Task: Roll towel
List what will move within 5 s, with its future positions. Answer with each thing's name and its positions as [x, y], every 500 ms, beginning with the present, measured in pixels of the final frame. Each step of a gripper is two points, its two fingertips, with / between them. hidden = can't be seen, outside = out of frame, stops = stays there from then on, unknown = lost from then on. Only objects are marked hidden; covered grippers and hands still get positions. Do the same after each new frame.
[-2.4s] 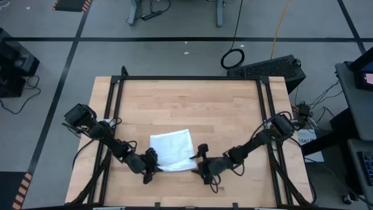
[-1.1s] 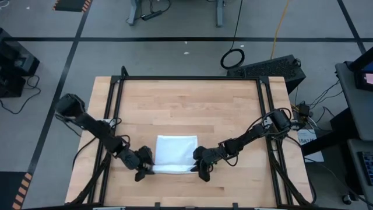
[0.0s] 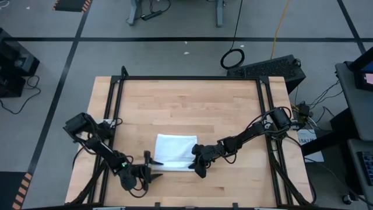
white towel: [175, 153] [177, 152] [178, 153] [177, 152] [175, 151] [174, 149] [174, 148] [174, 146] [174, 144] [176, 144] [178, 144]
robot's left gripper: [163, 165]/[163, 175] [165, 163]/[165, 169] [166, 168]/[166, 168] [164, 164]/[164, 165] [163, 165]/[163, 165] [163, 163]/[164, 164] [164, 160]/[164, 164] [162, 156]/[161, 165] [162, 155]/[160, 169] [165, 153]/[163, 164] [166, 151]/[166, 157]
robot's right gripper: [190, 166]/[191, 166] [191, 166]/[191, 166] [193, 169]/[193, 166] [197, 176]/[195, 163] [189, 172]/[188, 160] [188, 166]/[187, 157] [188, 164]/[188, 161] [187, 161]/[187, 161] [187, 160]/[188, 159] [188, 162]/[188, 161] [188, 164]/[188, 163]

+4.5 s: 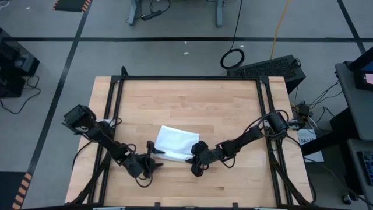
white towel: [176, 144] [178, 144] [180, 145] [178, 149] [177, 151] [177, 152] [177, 152] [176, 154] [174, 155] [174, 156] [175, 158]
robot's left gripper: [165, 153]/[163, 164] [166, 151]/[166, 157] [167, 154]/[167, 154] [166, 157]/[166, 157] [165, 157]/[165, 158] [165, 158]/[165, 159] [165, 158]/[165, 159] [165, 158]/[163, 164] [159, 160]/[156, 170] [160, 156]/[158, 169] [161, 165]/[161, 165]
robot's right gripper: [188, 162]/[188, 161] [188, 164]/[188, 163] [191, 166]/[192, 159] [195, 169]/[196, 157] [191, 174]/[192, 161] [183, 169]/[186, 157] [186, 168]/[190, 158] [187, 166]/[188, 162] [187, 167]/[188, 165] [187, 168]/[188, 166] [186, 171]/[186, 169]

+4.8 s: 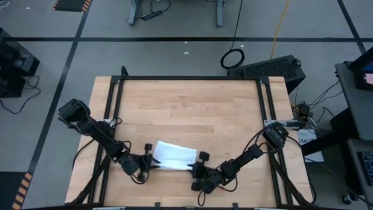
robot's left gripper: [161, 163]/[160, 168] [161, 166]/[161, 167] [161, 166]/[161, 167] [159, 169]/[159, 169] [161, 172]/[161, 172] [165, 168]/[165, 168] [165, 170]/[165, 170] [164, 169]/[165, 170] [161, 165]/[160, 171] [157, 173]/[154, 184] [161, 165]/[159, 179]
robot's right gripper: [187, 168]/[188, 166] [187, 177]/[187, 172] [191, 185]/[193, 174] [181, 169]/[184, 162] [182, 166]/[182, 165] [189, 175]/[189, 166] [181, 173]/[181, 162] [180, 167]/[180, 166] stops

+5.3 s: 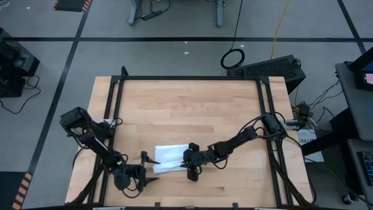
robot's left gripper: [160, 164]/[159, 179] [160, 169]/[157, 179] [162, 163]/[161, 173] [160, 163]/[160, 172] [160, 172]/[157, 184] [160, 169]/[158, 178] [162, 163]/[161, 172] [162, 161]/[161, 169] [160, 159]/[160, 167] [159, 168]/[158, 177] [163, 162]/[163, 171]

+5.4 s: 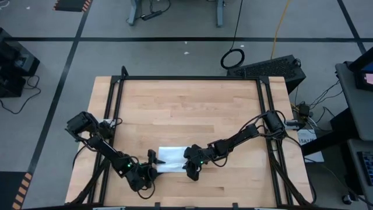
robot's left gripper: [165, 162]/[163, 170] [162, 160]/[161, 168] [158, 169]/[156, 178] [162, 166]/[160, 174] [164, 162]/[162, 171] [165, 164]/[164, 168] [165, 165]/[165, 165] [165, 168]/[165, 169] stops
robot's right gripper: [184, 168]/[184, 167] [184, 168]/[184, 167] [184, 167]/[184, 167] [184, 167]/[184, 167] [184, 168]/[184, 166] [184, 169]/[184, 166] [194, 180]/[193, 175] [192, 175]/[191, 166] [190, 169]/[188, 160] [193, 172]/[190, 165] [193, 163]/[191, 156]

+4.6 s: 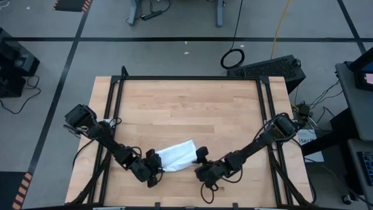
robot's left gripper: [164, 170]/[164, 171] [164, 170]/[164, 171] [164, 170]/[164, 171] [163, 170]/[164, 171] [163, 170]/[163, 172] [156, 159]/[154, 170] [164, 166]/[162, 178] [169, 159]/[169, 167] [169, 166]/[169, 167] [166, 163]/[166, 164] [165, 165]/[165, 165]
robot's right gripper: [194, 170]/[192, 162] [193, 163]/[191, 156] [192, 161]/[190, 155] [193, 160]/[191, 155] [196, 169]/[196, 168] [196, 168]/[196, 168] [195, 166]/[195, 166] [195, 165]/[195, 165] [195, 166]/[196, 165] [191, 166]/[190, 160] [189, 167]/[188, 160]

